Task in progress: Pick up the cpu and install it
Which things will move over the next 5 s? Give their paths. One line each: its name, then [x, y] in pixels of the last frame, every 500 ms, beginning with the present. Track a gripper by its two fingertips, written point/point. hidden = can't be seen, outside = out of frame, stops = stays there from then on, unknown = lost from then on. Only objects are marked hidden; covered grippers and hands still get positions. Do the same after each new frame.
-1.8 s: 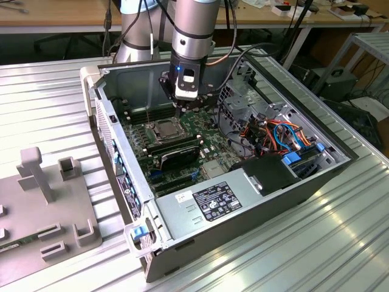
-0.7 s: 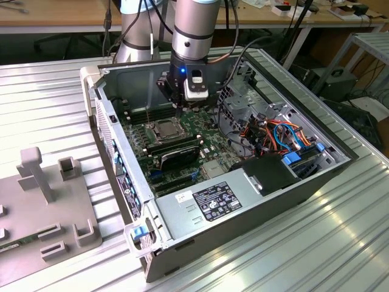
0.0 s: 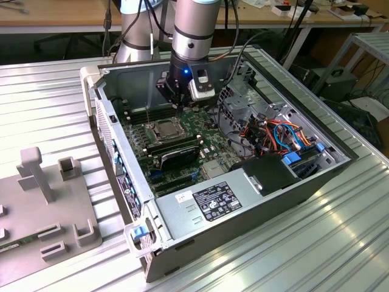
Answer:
gripper: [179, 114]/[179, 114] [179, 114]/[179, 114] [179, 114]/[179, 114] [179, 114]/[179, 114] [179, 114]/[179, 114] [179, 115]/[178, 115] [176, 116]/[176, 116] [170, 118]/[170, 118] [165, 121]/[164, 121] [163, 121]/[163, 121] [160, 123]/[160, 123]

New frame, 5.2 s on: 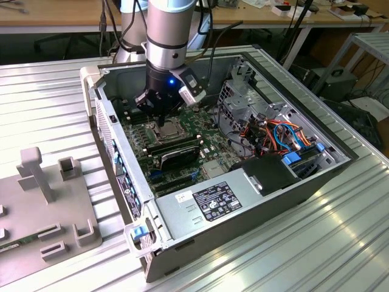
gripper: [160, 124]/[160, 124] [160, 124]/[160, 124] [160, 125]/[160, 125] [160, 127]/[159, 127] [159, 129]/[159, 129] [159, 129]/[159, 129] [159, 130]/[159, 130] [159, 130]/[159, 130] [159, 132]/[159, 132] [159, 132]/[159, 132] [160, 128]/[159, 128]

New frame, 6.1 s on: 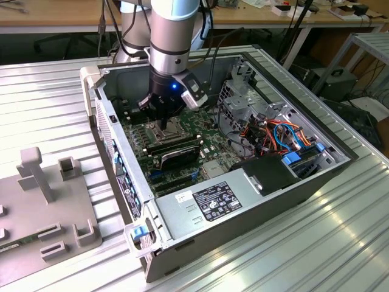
gripper: [163, 127]/[162, 127] [167, 126]/[167, 126] [168, 125]/[168, 125] [168, 123]/[168, 123] [169, 119]/[169, 119] [169, 119]/[169, 119] [169, 119]/[169, 119] [168, 119]/[168, 119] [164, 120]/[164, 120] [160, 121]/[159, 121] [154, 122]/[154, 122]

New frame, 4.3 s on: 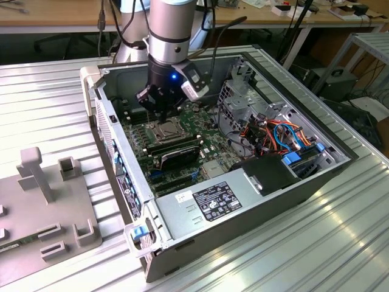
gripper: [162, 121]/[162, 121] [157, 122]/[156, 122] [150, 123]/[150, 123] [146, 124]/[146, 124] [146, 123]/[146, 123] [146, 120]/[146, 120] [146, 119]/[146, 119] [146, 118]/[145, 118] [145, 116]/[145, 116] [144, 114]/[143, 114] [144, 113]/[143, 113]

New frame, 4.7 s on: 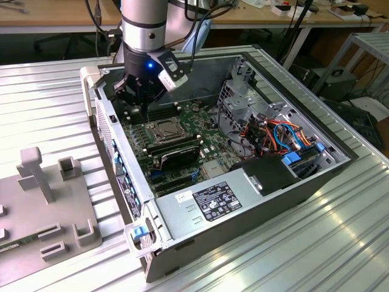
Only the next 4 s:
gripper: [144, 114]/[143, 114] [144, 113]/[143, 113] [143, 111]/[143, 112] [142, 110]/[142, 110] [141, 109]/[141, 109] stops

